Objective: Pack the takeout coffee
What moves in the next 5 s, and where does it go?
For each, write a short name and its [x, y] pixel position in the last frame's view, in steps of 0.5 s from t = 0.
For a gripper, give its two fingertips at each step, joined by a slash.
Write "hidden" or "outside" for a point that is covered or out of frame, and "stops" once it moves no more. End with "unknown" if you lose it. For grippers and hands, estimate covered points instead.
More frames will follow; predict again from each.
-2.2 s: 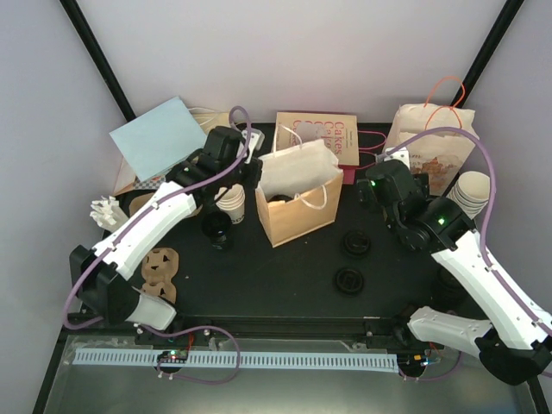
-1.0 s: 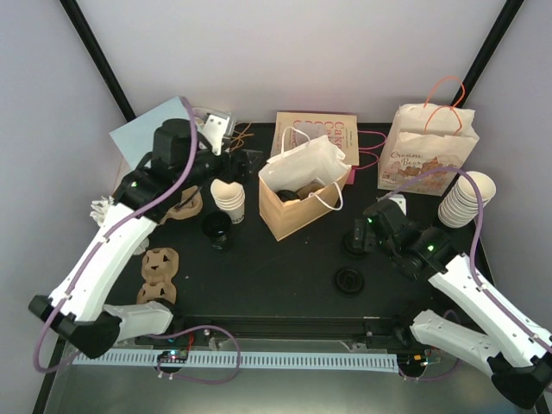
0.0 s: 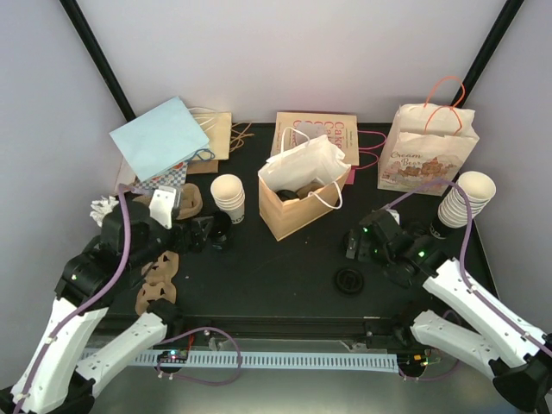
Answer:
black paper cup: [217, 229] [217, 229] [217, 229] [217, 229] [217, 229] [218, 227] [218, 226] [196, 233] [189, 235] stops
black paper cup: [218, 233] [218, 233] [218, 233] [218, 233] [218, 233] [219, 232] [218, 232] [203, 233] [198, 234] stops
robot's left gripper: [180, 212]/[213, 219] [187, 240]/[217, 242] [190, 214]/[211, 212] [195, 213]/[206, 211] [199, 220]/[205, 218] [201, 220]/[203, 219] [200, 222]/[200, 222] [198, 216]/[198, 216] [197, 223]/[211, 222] [203, 225]/[217, 225] [198, 220]/[212, 221]
robot's right gripper: [350, 241]/[383, 248] [344, 251]/[377, 256] stops

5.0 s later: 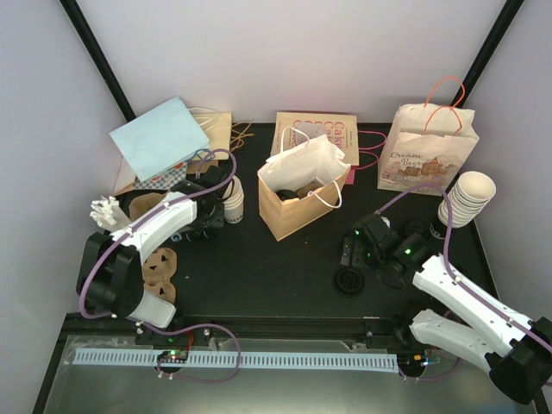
black paper cup: [189, 233] [189, 233] [191, 233] [193, 229] [191, 224] [187, 218] [185, 211] [197, 205] [222, 228] [254, 256] [273, 260]
black paper cup: [196, 233] [196, 233] [197, 234] [192, 231] [185, 230] [178, 229] [174, 229] [171, 228] hidden [168, 224] [168, 224]
robot's left gripper: [198, 220]/[211, 220] [198, 220]/[206, 221] [199, 223]/[200, 224] [199, 216]/[200, 216] [191, 213]/[191, 213] [175, 213]/[176, 213] [171, 208]/[171, 208] [176, 198]/[176, 198] [202, 223]/[202, 223] [241, 254]/[242, 254] [260, 253]/[260, 253]
robot's right gripper: [344, 250]/[376, 256] [344, 251]/[376, 256] [344, 251]/[376, 256] [344, 250]/[376, 255] [344, 250]/[376, 255] [344, 250]/[376, 255] [344, 250]/[376, 255] [343, 249]/[375, 253] [342, 249]/[375, 253] [343, 251]/[375, 256] [343, 263]/[375, 269]

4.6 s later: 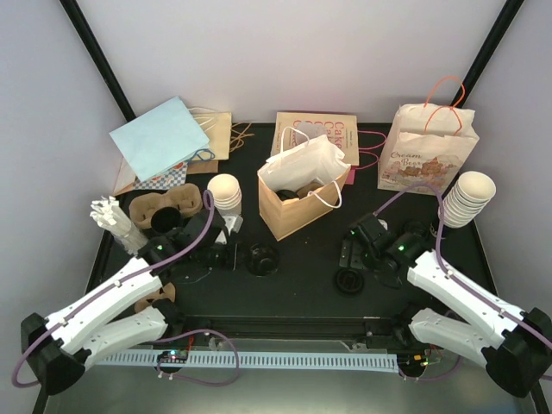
black paper cup: [262, 260] [277, 260] stops
robot's left gripper: [248, 255]/[248, 255] [263, 254]/[263, 254] [265, 257]/[265, 257] [263, 259]/[264, 260] [257, 257]/[271, 258] [248, 248]/[276, 251] [240, 245]/[269, 248] stops
robot's right gripper: [343, 254]/[376, 260] [343, 264]/[375, 270] [342, 264]/[374, 270] [341, 258]/[374, 262] [341, 252]/[374, 256] [339, 270]/[371, 275] [338, 274]/[365, 279] [336, 278]/[363, 282] [334, 274]/[361, 278] stops

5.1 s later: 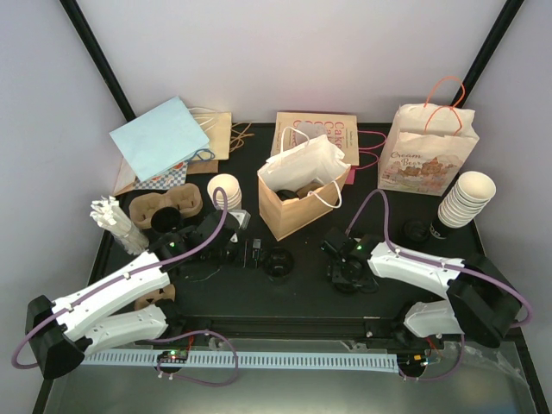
black paper cup: [278, 264] [278, 264] [278, 264] hidden hidden [266, 256] [264, 256] [261, 256] stops
robot's left gripper: [238, 248]/[268, 252] [238, 248]/[268, 252] [238, 252]/[267, 255] [236, 251]/[262, 251] [233, 249]/[257, 247] [241, 253]/[259, 251] [246, 256]/[256, 254] [249, 262]/[258, 259] stops
robot's right gripper: [333, 277]/[359, 280] [331, 274]/[357, 275] [299, 281]/[324, 273] [284, 278]/[308, 265] [275, 275]/[296, 258] [271, 272]/[291, 254] [270, 272]/[290, 254] [267, 271]/[286, 253] [262, 271]/[281, 252] [264, 269]/[283, 251] [268, 269]/[287, 250]

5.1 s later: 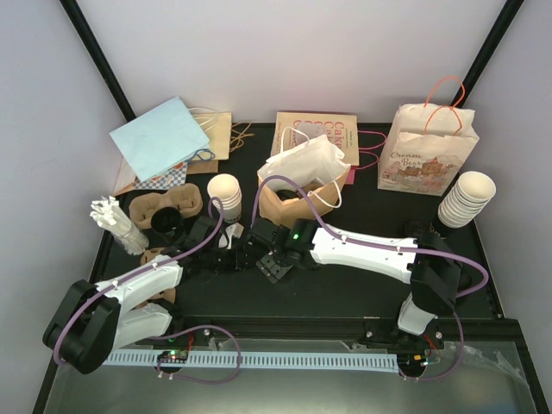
robot's left gripper: [252, 263]/[259, 261] [252, 263]/[259, 261] [252, 263]/[259, 261] [253, 264]/[259, 262] [255, 263]/[261, 261] [261, 264]/[268, 262] [264, 266]/[270, 264] [260, 262]/[267, 260] [258, 259]/[266, 257] [260, 259]/[267, 257] [260, 254]/[267, 252]

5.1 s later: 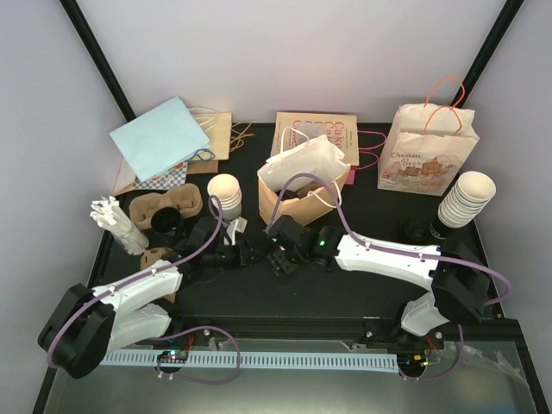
black paper cup: [260, 253] [261, 252] [262, 252] [263, 253] [262, 249] [259, 262] stops
black plastic lid: [262, 250] [263, 250] [264, 249] [265, 250] [265, 248] [261, 260] stops
robot's left gripper: [261, 256]/[267, 254] [265, 255]/[270, 253] [266, 258]/[271, 256] [269, 259]/[273, 257] [259, 250]/[268, 247] [256, 260]/[263, 259] [253, 269]/[260, 267] [254, 267]/[260, 266] [258, 270]/[261, 270] [258, 272]/[261, 271] [250, 273]/[260, 270]
robot's right gripper: [273, 261]/[291, 246] [274, 262]/[293, 247] [275, 264]/[294, 250] [277, 266]/[296, 252] [275, 271]/[292, 255] [267, 286]/[283, 267] stops

